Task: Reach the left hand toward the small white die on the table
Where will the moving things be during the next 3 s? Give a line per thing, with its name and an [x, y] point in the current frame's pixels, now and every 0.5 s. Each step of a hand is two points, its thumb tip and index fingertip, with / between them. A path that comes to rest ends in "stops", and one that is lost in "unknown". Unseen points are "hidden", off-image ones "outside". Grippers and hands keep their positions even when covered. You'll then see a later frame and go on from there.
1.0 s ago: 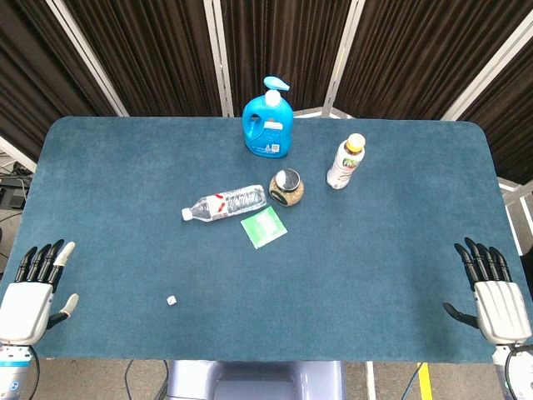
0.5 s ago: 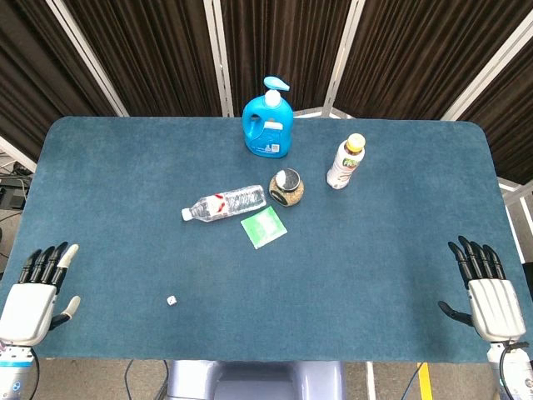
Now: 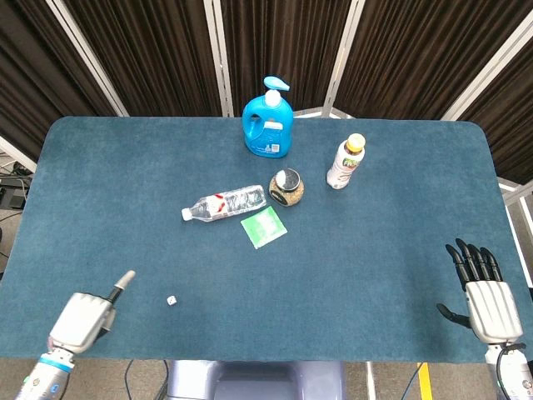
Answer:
left robot hand: [112, 312]/[132, 273] [139, 324]/[162, 291] [149, 327]/[173, 295] [149, 331]/[173, 299] [140, 330]/[162, 294] [121, 322]/[135, 279] [102, 315]/[109, 264]

